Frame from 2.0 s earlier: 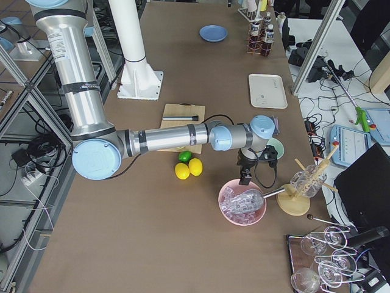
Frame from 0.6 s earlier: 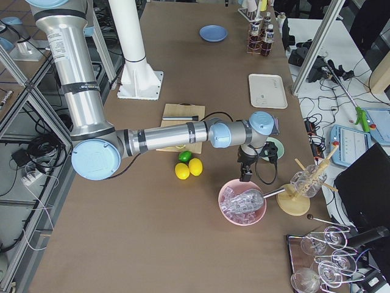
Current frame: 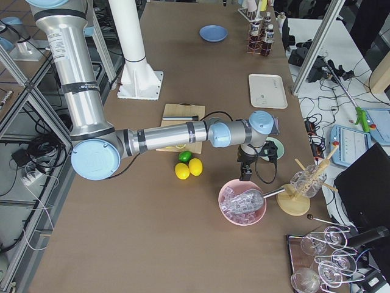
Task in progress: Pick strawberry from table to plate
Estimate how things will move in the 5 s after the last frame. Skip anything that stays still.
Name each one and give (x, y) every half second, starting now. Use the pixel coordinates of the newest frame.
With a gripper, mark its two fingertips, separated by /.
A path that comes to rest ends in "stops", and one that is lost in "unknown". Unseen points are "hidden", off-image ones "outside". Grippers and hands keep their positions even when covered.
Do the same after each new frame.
blue plate: (213, 33) (213, 33) (213, 33) (213, 33) (213, 33) (213, 33) (213, 34) (213, 34) (215, 43) (217, 51) (216, 59)
robot's left gripper: (225, 1)/(224, 6) (223, 5)/(222, 9) (221, 15)/(219, 19) (219, 21)/(217, 24) (217, 24)/(215, 27) (216, 26)/(215, 28) (216, 27)/(214, 29) (215, 28)/(215, 29) (217, 29)/(217, 29) (217, 41)/(217, 41) (213, 53)/(214, 54)
robot's right gripper: (239, 162)/(241, 180) (239, 158)/(242, 176) (236, 152)/(240, 168) (235, 147)/(239, 164) (235, 147)/(239, 163) (234, 147)/(238, 163) (234, 147)/(238, 163) (234, 145)/(238, 161) (234, 133)/(237, 149) (232, 124)/(236, 138) (232, 124)/(235, 137)

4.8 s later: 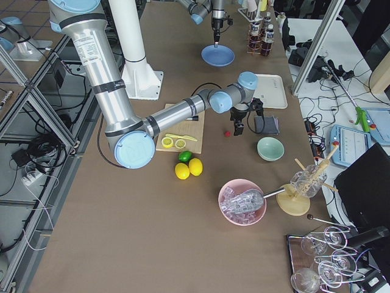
blue plate: (218, 56) (215, 62) (212, 68) (209, 73) (206, 76) (205, 79) (205, 82) stops
red strawberry: (227, 134) (227, 134) (227, 134) (227, 134) (227, 134) (229, 129) (231, 124) (230, 116) (219, 101) (208, 87) (202, 86)
robot's left gripper: (215, 48)/(215, 48) (212, 58)/(212, 58) (209, 62)/(209, 62) (206, 65)/(206, 65) (203, 67)/(203, 67) (202, 71)/(202, 71) (202, 73)/(202, 73) (202, 73)/(203, 74) (212, 61)/(213, 64) (218, 51)/(218, 55) (221, 46)/(220, 50)
robot's right gripper: (232, 121)/(235, 135) (231, 126)/(234, 140) (227, 126)/(229, 138) (226, 127)/(228, 138) (226, 130)/(227, 136) (226, 130)/(227, 135) (228, 126)/(228, 131) (231, 112)/(232, 116) (222, 91)/(222, 95) (208, 82)/(208, 85) (202, 83)/(201, 87)

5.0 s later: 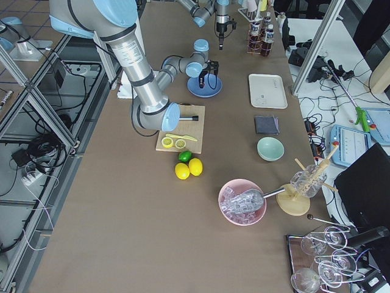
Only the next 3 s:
robot's left gripper: (221, 46)/(220, 50) (222, 44)/(221, 49) (228, 33)/(227, 37) (232, 17)/(231, 22) (231, 4)/(229, 9) (228, 3)/(226, 8) (227, 3)/(225, 8)
robot's right gripper: (202, 83)/(201, 87) (203, 83)/(203, 90) (218, 86)/(219, 97) (235, 108)/(238, 122) (240, 135)/(245, 151) (236, 162)/(241, 180) (232, 181)/(237, 201)

